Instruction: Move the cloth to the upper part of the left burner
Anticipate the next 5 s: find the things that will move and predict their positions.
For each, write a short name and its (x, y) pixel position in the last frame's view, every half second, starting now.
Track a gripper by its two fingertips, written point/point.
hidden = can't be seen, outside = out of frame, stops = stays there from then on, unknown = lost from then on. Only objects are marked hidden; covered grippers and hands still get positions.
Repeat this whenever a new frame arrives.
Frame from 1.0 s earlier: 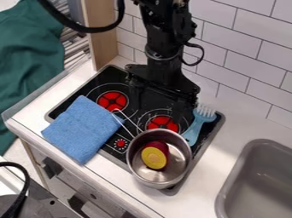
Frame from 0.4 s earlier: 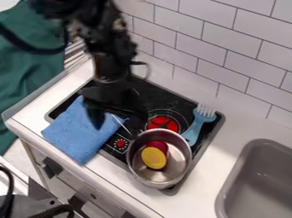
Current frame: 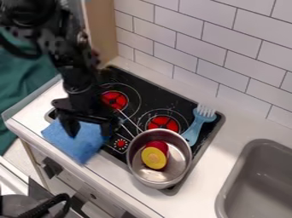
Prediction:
blue cloth: (82, 129) (81, 125) (81, 117) (82, 113) (82, 113) (82, 113) (82, 113) (82, 112) (93, 107) (119, 94) (136, 89)
black robot gripper: (73, 137)/(106, 142) (74, 136)/(104, 142) (78, 123)/(107, 130) (87, 109)/(116, 116) (95, 101)/(125, 108) (102, 92)/(135, 100) (92, 98)/(124, 106) (79, 107)/(109, 115) (82, 107)/(109, 115) (107, 94)/(134, 102) (126, 89)/(153, 95)

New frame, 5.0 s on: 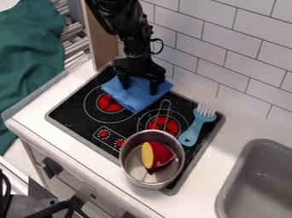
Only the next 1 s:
black robot gripper: (126, 89)/(153, 95) (127, 67)/(156, 74) (132, 54)/(164, 65)

